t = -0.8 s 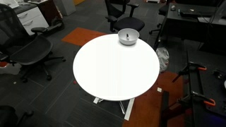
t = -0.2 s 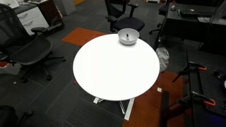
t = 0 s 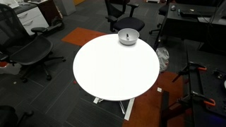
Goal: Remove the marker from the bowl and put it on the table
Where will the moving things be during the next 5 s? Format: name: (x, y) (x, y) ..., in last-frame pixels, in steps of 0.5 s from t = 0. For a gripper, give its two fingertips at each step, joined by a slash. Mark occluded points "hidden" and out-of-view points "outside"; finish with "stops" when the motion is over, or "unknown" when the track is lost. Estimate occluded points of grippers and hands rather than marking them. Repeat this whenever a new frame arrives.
gripper: outside outside outside (141, 12)/(128, 11) (140, 13)/(126, 12) (140, 16)/(127, 16) (139, 25)/(127, 26) (136, 28)/(125, 29) (136, 33)/(125, 33) (135, 35)/(124, 35) (133, 38)/(125, 38)

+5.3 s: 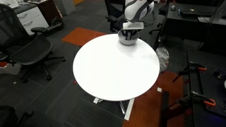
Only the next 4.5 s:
gray marker with black cap: (128, 38) (127, 37) (124, 31) (128, 41) (133, 56) (142, 62) (146, 60) (146, 61) (147, 62) (147, 63)
gripper: (131, 39)/(126, 39) (128, 37)/(126, 37) (124, 28)/(122, 28) (125, 34)/(123, 34) (131, 51)/(129, 51) (141, 57)/(139, 57) (145, 56)/(143, 56) (146, 54)/(144, 55) (149, 51)/(142, 55) (151, 48)/(142, 55)

